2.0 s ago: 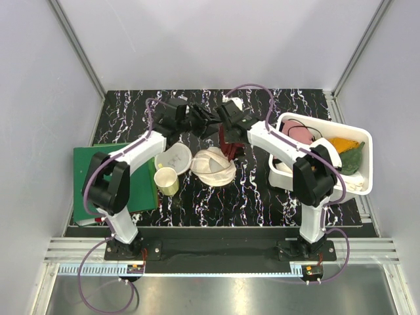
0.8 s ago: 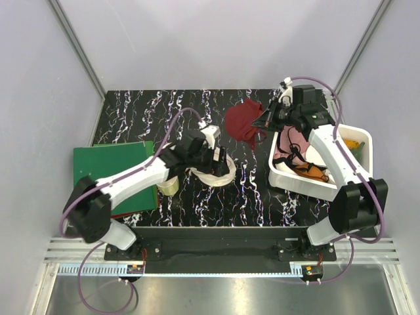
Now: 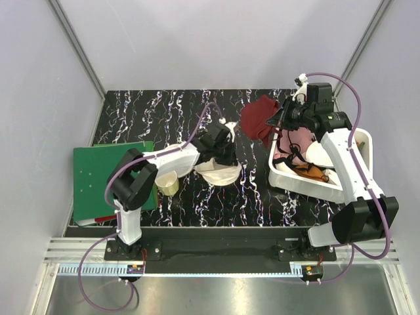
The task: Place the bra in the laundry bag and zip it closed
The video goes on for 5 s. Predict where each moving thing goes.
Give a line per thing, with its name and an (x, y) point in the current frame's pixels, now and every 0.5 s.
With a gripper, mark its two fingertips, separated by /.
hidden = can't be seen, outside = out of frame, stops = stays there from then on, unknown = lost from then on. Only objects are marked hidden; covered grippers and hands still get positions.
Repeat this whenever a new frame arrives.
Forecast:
dark red bra: (259, 119) (258, 119) (249, 121) (239, 126) (231, 138) (230, 149) (243, 160) (237, 167) (228, 171) (228, 157) (228, 148)
white mesh laundry bag: (202, 163) (212, 164) (215, 165) (216, 164) (220, 161) (221, 161) (218, 161) (216, 164) (214, 166) (212, 158) (215, 149)
robot's left gripper: (237, 164)/(237, 164) (223, 157)/(230, 158) (201, 164)/(211, 163) (206, 165)/(208, 164) (206, 156)/(206, 156) (210, 152)/(210, 152) (211, 153)/(211, 153) (214, 155)/(214, 155) (220, 156)/(220, 156) (220, 158)/(220, 158) (215, 146)/(215, 146)
robot's right gripper: (268, 123)/(268, 123) (269, 121)/(269, 121) (259, 124)/(259, 124) (251, 127)/(251, 127) (241, 139)/(241, 139) (240, 149)/(240, 149) (249, 159)/(249, 159) (243, 162)/(243, 162) (233, 167)/(233, 167) (231, 151)/(231, 151) (229, 145)/(229, 145)

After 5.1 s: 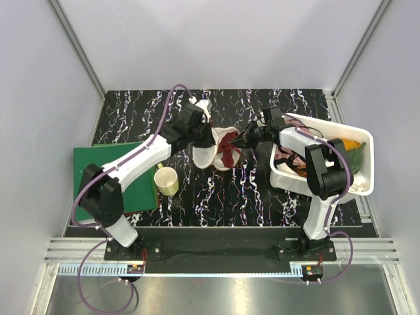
dark red bra: (228, 148) (228, 141) (229, 140) (230, 140) (230, 139) (233, 136) (230, 141) (231, 145) stops
white mesh laundry bag: (216, 148) (215, 142) (217, 141) (221, 141) (222, 140) (224, 140) (219, 145) (220, 148) (220, 149) (219, 149) (216, 150)
robot's left gripper: (214, 143)/(214, 143) (203, 132)/(214, 132) (205, 156)/(219, 155) (212, 158)/(223, 157) (222, 155)/(222, 155) (233, 156)/(233, 156) (227, 154)/(227, 154) (222, 159)/(222, 159) (222, 159)/(222, 159) (221, 159)/(221, 159) (225, 141)/(229, 141)
robot's right gripper: (229, 145)/(229, 145) (232, 138)/(232, 138) (232, 139)/(232, 139) (232, 139)/(232, 139) (233, 136)/(233, 136) (235, 133)/(235, 133) (236, 148)/(236, 148) (236, 143)/(249, 146) (244, 142)/(251, 144) (246, 152)/(251, 154) (247, 151)/(247, 151)

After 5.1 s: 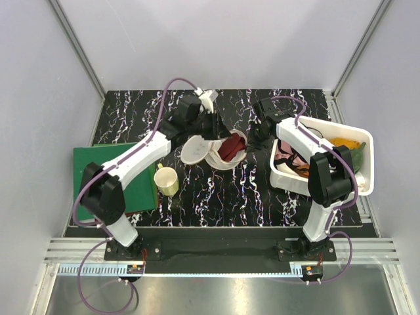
dark red bra: (231, 146) (231, 147) (227, 142) hidden (244, 149) (243, 148) (242, 148) (240, 146) hidden (239, 147) (238, 147)
white mesh laundry bag: (215, 150) (214, 149) (214, 148) (220, 164) (230, 160) (228, 159) (227, 159) (224, 155) (223, 155) (226, 154) (228, 152)
robot's left gripper: (228, 135)/(231, 135) (237, 156)/(237, 156) (228, 154)/(235, 153) (201, 141)/(218, 138) (202, 153)/(215, 150) (190, 169)/(203, 166) (191, 167)/(197, 165) (188, 158)/(188, 158) (190, 156)/(190, 156) (195, 156)/(195, 156) (194, 154)/(196, 153)
robot's right gripper: (247, 151)/(247, 151) (247, 148)/(247, 148) (246, 136)/(246, 136) (250, 134)/(250, 134) (255, 133)/(255, 133) (255, 132)/(255, 132) (253, 132)/(253, 132) (250, 132)/(250, 132) (232, 141)/(251, 135) (201, 191)/(214, 174) (204, 170)/(204, 170)

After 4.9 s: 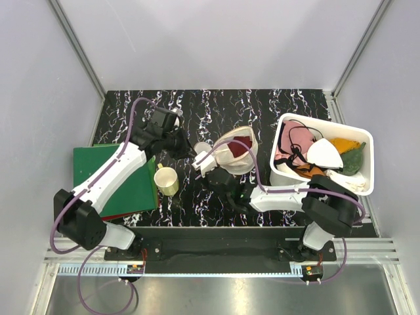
dark red bra: (239, 146) (234, 148) (232, 150) hidden hidden (234, 161) hidden hidden hidden hidden hidden
robot's left gripper: (196, 154)/(196, 154) (182, 145)/(201, 142) (199, 146)/(214, 147) (215, 143)/(215, 143) (211, 143)/(211, 143) (214, 142)/(214, 142) (208, 146)/(216, 142) (205, 151)/(214, 153) (200, 158)/(210, 160) (210, 155)/(210, 155) (197, 149)/(201, 150)
robot's right gripper: (201, 173)/(205, 169) (216, 163)/(216, 163) (224, 164)/(224, 164) (227, 151)/(234, 151) (236, 141)/(253, 148) (231, 167)/(244, 162) (231, 161)/(231, 160) (230, 160)/(230, 160) (230, 161)/(230, 161) (230, 161)/(230, 161) (232, 155)/(232, 155)

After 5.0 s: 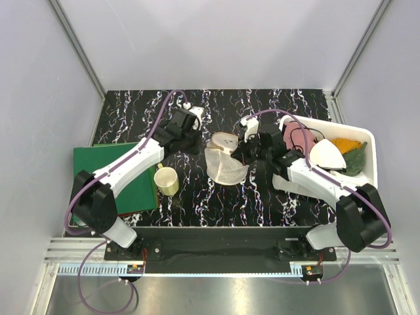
white mesh laundry bag: (226, 159) (226, 159) (226, 159) (226, 159) (227, 159) (224, 158) (227, 164) (229, 165) (227, 154) (219, 151) (218, 154)
robot's left gripper: (197, 149)/(201, 150) (205, 145)/(218, 148) (213, 150)/(218, 152) (212, 149)/(214, 150) (210, 150)/(210, 150) (208, 150)/(208, 150) (220, 161)/(220, 161) (225, 164)/(225, 164) (209, 158)/(209, 158) (208, 156)/(208, 156) (222, 165)/(222, 165)
robot's right gripper: (232, 155)/(232, 155) (229, 159)/(229, 159) (230, 158)/(230, 158) (230, 158)/(230, 158) (233, 154)/(233, 154) (229, 142)/(240, 140) (233, 155)/(244, 168) (230, 158)/(232, 161) (241, 151)/(241, 151) (230, 130)/(237, 137) (225, 154)/(232, 161)

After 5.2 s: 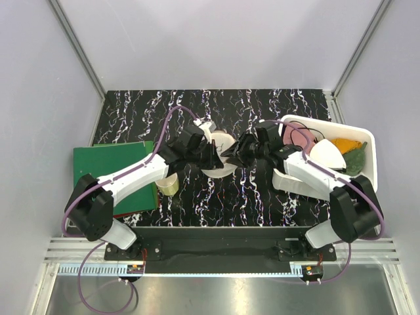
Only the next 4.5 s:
white mesh laundry bag: (219, 154) (219, 154) (219, 155) (219, 155) (215, 146) (213, 159) (211, 159) (207, 156) stops
robot's left gripper: (223, 166)/(223, 166) (222, 164)/(222, 164) (222, 164)/(222, 164) (222, 165)/(222, 165) (204, 159)/(204, 159) (220, 162)/(220, 162) (223, 163)/(223, 163) (200, 159)/(200, 159) (216, 161)/(216, 161) (217, 162)/(217, 162)
robot's right gripper: (222, 155)/(227, 160) (225, 152)/(227, 154) (228, 155)/(235, 163) (227, 159)/(227, 159) (233, 136)/(235, 137) (234, 150)/(247, 157) (225, 158)/(225, 158) (228, 138)/(232, 141) (226, 153)/(234, 161) (222, 154)/(222, 154)

